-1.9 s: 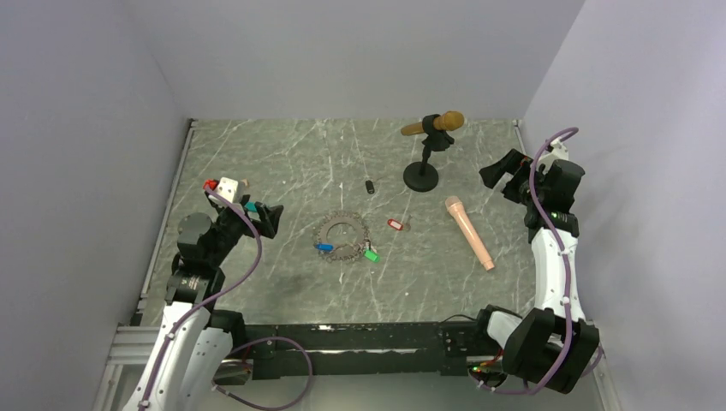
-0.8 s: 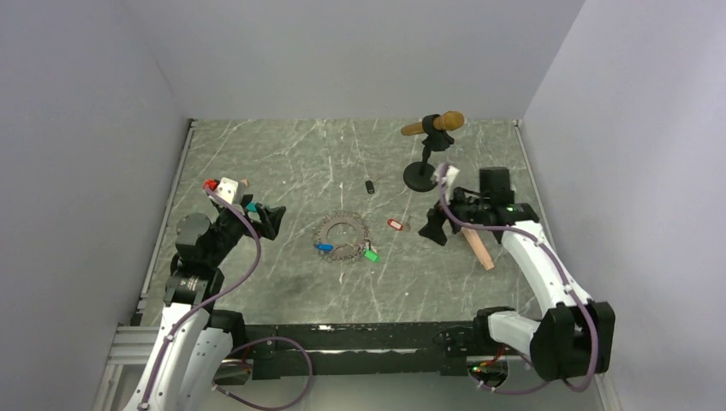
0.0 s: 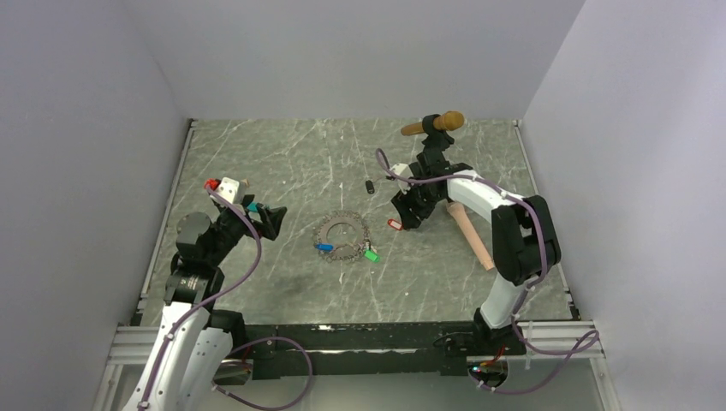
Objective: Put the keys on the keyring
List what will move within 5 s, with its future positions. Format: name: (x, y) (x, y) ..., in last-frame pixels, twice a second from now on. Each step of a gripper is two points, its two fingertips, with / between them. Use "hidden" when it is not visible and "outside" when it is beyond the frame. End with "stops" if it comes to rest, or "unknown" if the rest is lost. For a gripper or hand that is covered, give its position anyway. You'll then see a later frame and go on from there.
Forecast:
key with red tag: (398, 225) (397, 225) (396, 224) (397, 224) (398, 225) (397, 225) (396, 225) (398, 227) (399, 234) (401, 242) (399, 247)
robot's left gripper: (254, 196)/(285, 207) (254, 196)/(285, 207) (254, 196)/(285, 207) (254, 196)/(285, 207) (254, 196)/(285, 207) (254, 196)/(285, 207) (254, 196)/(285, 207) (271, 195)/(297, 213) (323, 228)/(338, 253) (357, 241)/(372, 266) (369, 232)/(383, 259)
robot's right gripper: (404, 227)/(412, 216) (401, 230)/(406, 224) (400, 231)/(404, 226) (401, 225)/(405, 219) (401, 227)/(405, 221) (401, 227)/(403, 224) (402, 226)/(402, 226) (401, 224)/(401, 224) (402, 229)/(402, 229) (404, 239)/(404, 239) (402, 239)/(402, 239)

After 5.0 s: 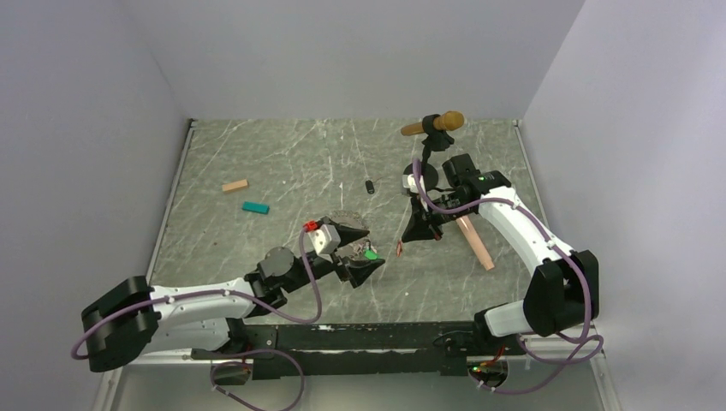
robot's left gripper: (369, 232)/(384, 259) (376, 234)/(389, 260) (385, 239)/(395, 256) (393, 245)/(395, 251) (393, 249)/(395, 256) (391, 249)/(395, 257) (389, 249)/(393, 260) (390, 251)/(393, 262) (390, 251)/(393, 262) (394, 248)/(397, 257) (397, 247)/(399, 254)

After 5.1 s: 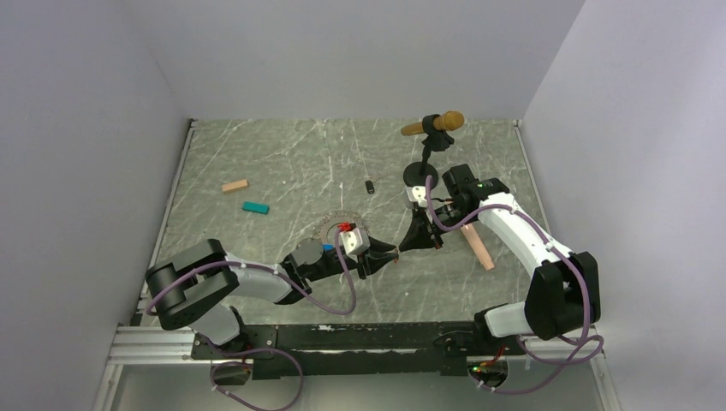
key with red tag: (397, 255) (397, 255) (397, 255) (397, 255) (397, 255) (396, 257) (395, 260) (401, 269) (415, 280) stops
robot's left gripper: (396, 248)/(399, 255) (395, 250)/(398, 255) (396, 252)/(397, 255) (396, 252)/(397, 255) (397, 252)/(398, 255) (397, 254)/(397, 254) (396, 254)/(396, 254) (395, 252)/(395, 252) (369, 258)/(373, 265) (338, 244)/(358, 265) (332, 247)/(352, 267)
robot's right gripper: (400, 248)/(400, 248) (400, 249)/(400, 249) (400, 249)/(400, 249) (400, 249)/(400, 249) (400, 249)/(400, 249) (400, 250)/(400, 250) (400, 250)/(399, 249) (400, 252)/(400, 251) (417, 260)/(415, 248) (407, 280)/(403, 266) (410, 286)/(406, 271)

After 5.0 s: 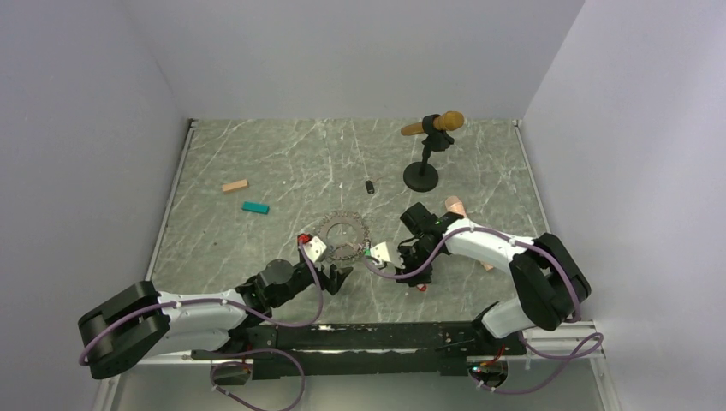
key with red tag: (420, 284) (417, 277) (415, 278) (414, 278) (414, 277) (415, 277) (416, 277) (416, 277) (412, 274) (404, 268) (390, 266)
robot's left gripper: (332, 247)/(352, 267) (332, 247)/(352, 267) (335, 249)/(354, 269) (336, 249)/(355, 270) (336, 249)/(355, 269) (336, 248)/(356, 267) (337, 249)/(356, 267) (336, 250)/(355, 267) (336, 249)/(355, 266) (340, 252)/(357, 270) (359, 247)/(370, 267)
robot's right gripper: (410, 285)/(406, 270) (409, 276)/(408, 272) (409, 278)/(408, 274) (410, 281)/(408, 274) (412, 274)/(411, 264) (408, 276)/(411, 267) (406, 279)/(409, 270) (408, 279)/(410, 274) (410, 276)/(410, 276) (407, 269)/(407, 269) (393, 260)/(393, 260)

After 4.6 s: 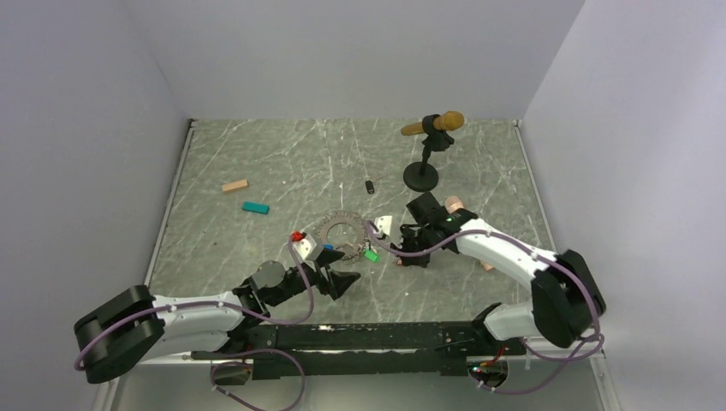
key with red tag: (400, 262) (386, 267) stops
robot's left gripper: (345, 254)/(360, 273) (366, 242)/(375, 258) (374, 251)/(379, 263) (377, 258)/(381, 269) (383, 259)/(386, 266) (387, 264)/(387, 264) (378, 261)/(378, 261) (379, 267)/(379, 267) stops
robot's right gripper: (404, 264)/(404, 264) (389, 261)/(389, 261) (387, 263)/(387, 263) (387, 263)/(387, 263) (387, 264)/(387, 264) (388, 264)/(388, 264) (389, 268)/(387, 259) (388, 271)/(385, 260) (387, 272)/(384, 264) stops

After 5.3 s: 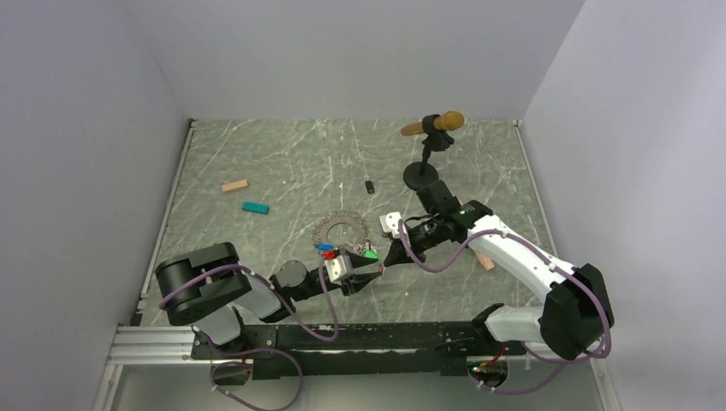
key with red tag: (381, 270) (391, 258) (395, 264) (394, 263) (393, 265) (389, 265) (383, 261) stops
robot's left gripper: (379, 261)/(383, 272) (367, 248)/(376, 271) (381, 250)/(387, 267) (390, 252)/(394, 263) (394, 257)/(396, 261) (390, 260)/(390, 260) (383, 254)/(383, 254) stops
robot's right gripper: (384, 264)/(384, 264) (395, 256)/(395, 256) (399, 260)/(399, 260) (398, 261)/(398, 261) (396, 261)/(396, 261) (398, 260)/(396, 255) (397, 264)/(394, 253) (391, 261)/(387, 251) (387, 261)/(385, 255) stops

